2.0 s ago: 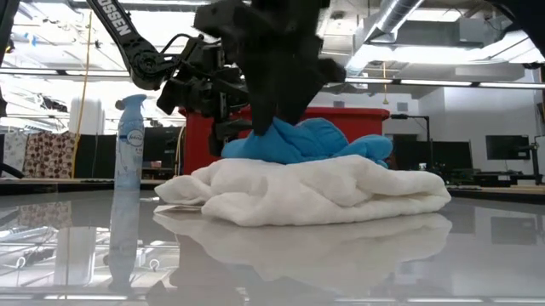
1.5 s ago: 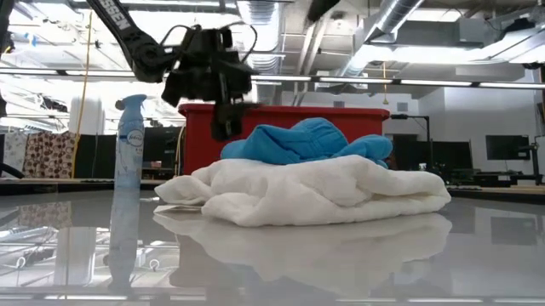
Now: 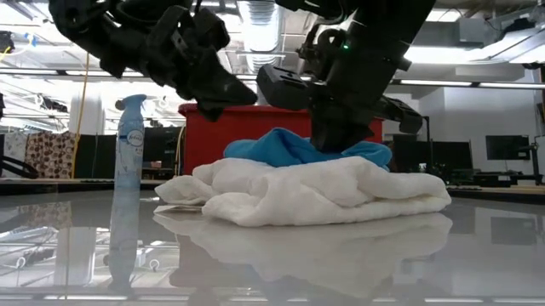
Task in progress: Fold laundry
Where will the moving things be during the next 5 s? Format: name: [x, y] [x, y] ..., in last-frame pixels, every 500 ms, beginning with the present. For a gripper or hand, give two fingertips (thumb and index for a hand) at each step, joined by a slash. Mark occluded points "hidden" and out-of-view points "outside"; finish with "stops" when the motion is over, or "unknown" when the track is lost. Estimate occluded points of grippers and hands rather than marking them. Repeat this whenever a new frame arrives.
blue cloth: [307, 151] [309, 152] [309, 152] [308, 154] [308, 150] [307, 154] [308, 152] [308, 151] [312, 153] [363, 157] [379, 162]
folded white towel: [307, 191] [307, 191] [307, 191] [307, 193] [305, 193] [305, 193] [305, 193] [305, 193] [307, 192] [361, 191] [383, 189]
robot's left gripper: [256, 99]/[256, 99] [257, 172]/[257, 172] [256, 171]/[256, 171] [255, 169]/[255, 169] [264, 149]/[264, 149] [264, 150]/[264, 150] [264, 80]/[264, 80] [240, 67]/[240, 67] [223, 78]/[223, 78] stops
robot's right gripper: [315, 171]/[316, 171] [306, 129]/[309, 130] [263, 134]/[265, 134] [274, 179]/[276, 180] [297, 105]/[298, 105] [322, 176]/[323, 176] [315, 146]/[318, 146] [279, 104]/[280, 104] [307, 182]/[308, 182] [393, 189]/[393, 188] [368, 167]/[369, 167]

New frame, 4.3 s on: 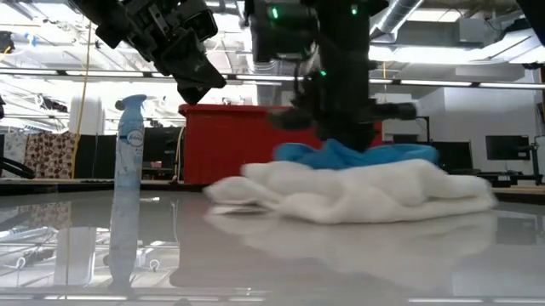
blue cloth: [356, 156] [372, 160] [379, 162] [379, 162] [379, 162] [384, 161] [411, 162] [426, 164] [430, 163] stops
folded white towel: [353, 192] [374, 190] [383, 189] [383, 189] [383, 189] [385, 189] [412, 189] [430, 189] [439, 190] stops
robot's left gripper: [224, 82]/[224, 82] [226, 81]/[226, 81] [230, 91]/[230, 91] [283, 107]/[283, 107] [311, 177]/[311, 177] [331, 188]/[331, 188] [416, 188]/[416, 188] [461, 173]/[461, 173] [439, 29]/[439, 29] outside outside
robot's right gripper: [356, 198]/[357, 198] [381, 186]/[381, 185] [363, 128]/[365, 128] outside outside outside outside outside outside [515, 75]/[516, 75] [492, 187]/[493, 187]

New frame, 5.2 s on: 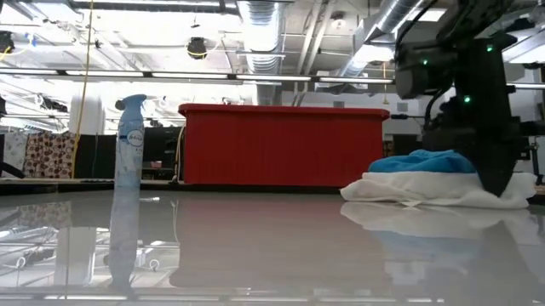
blue cloth: [430, 163] [413, 166] stops
human hand: outside outside outside outside outside outside [411, 13]/[425, 31] [421, 49]/[438, 82] outside outside outside
robot's left gripper: outside outside outside outside [229, 3]/outside [231, 15]/[237, 8] [244, 50]/[251, 42] [251, 69]/[258, 62] [249, 66]/[256, 59] [240, 56]/[246, 50] [223, 49]/[229, 42]
robot's right gripper: [503, 195]/[503, 195] [489, 190]/[489, 190] [481, 176]/[484, 176] [359, 84]/[364, 88] [295, 21]/[298, 24] [272, 59]/[284, 62] [282, 139]/[294, 143] [288, 163]/[296, 162] [288, 139]/[288, 139] [288, 52]/[288, 52] outside

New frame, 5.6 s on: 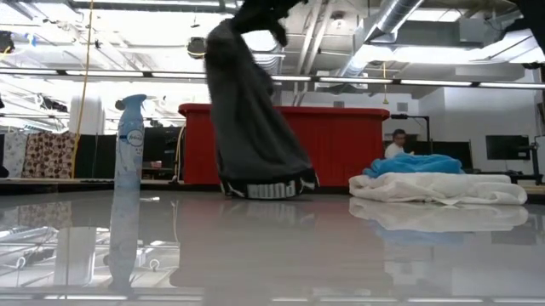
gray Puma boxer briefs: [253, 122] [209, 162] [217, 184] [217, 184] [217, 184] [215, 184] [224, 150] [209, 122] [94, 115] [95, 119] [124, 123]
robot's left gripper: outside outside outside [197, 67]/[192, 55] [200, 145]/[180, 142] [187, 201]/[177, 201] [204, 111]/[203, 111] outside outside outside outside
robot's right gripper: [225, 29]/[225, 30] [247, 79]/[248, 86] [332, 49]/[321, 83] outside/[375, 13] outside outside outside/[352, 9] outside/[284, 12] [254, 32]/[254, 47] [205, 102]/[204, 119] [187, 163]/[187, 168]

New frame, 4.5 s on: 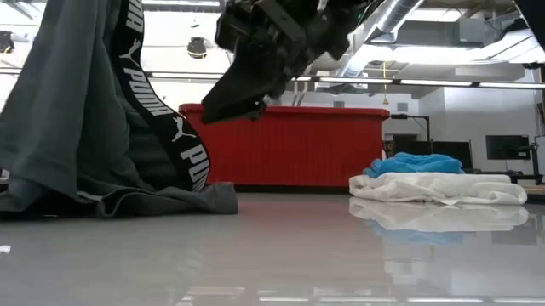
gray Puma boxer briefs: [95, 119] [124, 123] [153, 128] [208, 113] [251, 101] [228, 101] [228, 121] [232, 145] [212, 133] [243, 112] [341, 136]
robot's left gripper: outside outside outside outside outside outside outside [122, 63]/[122, 63] outside outside outside
robot's right gripper: [205, 102]/[204, 119] [187, 163]/[187, 168] [241, 110]/[241, 110] [293, 70]/[294, 70] [327, 56]/[327, 56] [373, 1]/[374, 2] outside [337, 82]/[338, 82] [330, 57]/[331, 57] outside outside

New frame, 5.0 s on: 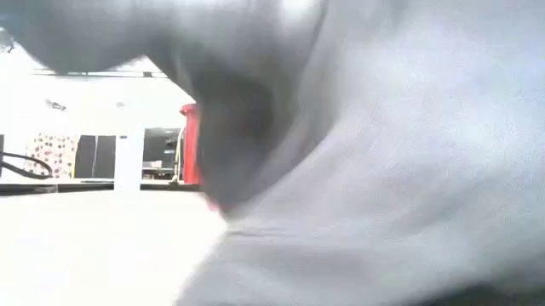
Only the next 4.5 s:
gray Puma boxer briefs: [341, 136] [226, 179] [218, 199] [222, 207] [223, 208] [223, 208] [220, 211] [200, 216] stops
robot's left gripper: outside [106, 103]/[106, 103] [134, 111]/[128, 112] [120, 136]/[108, 132] [97, 119]/[90, 103] [37, 152]/[37, 152] outside outside outside [20, 114]/[20, 114]
robot's right gripper: outside [301, 120]/[303, 120] [288, 149]/[298, 148] [284, 148]/[304, 149] [280, 148]/[299, 149] [283, 149]/[300, 150] [284, 149]/[300, 150] [275, 146]/[292, 151] [248, 161]/[268, 166] [237, 179]/[258, 187]

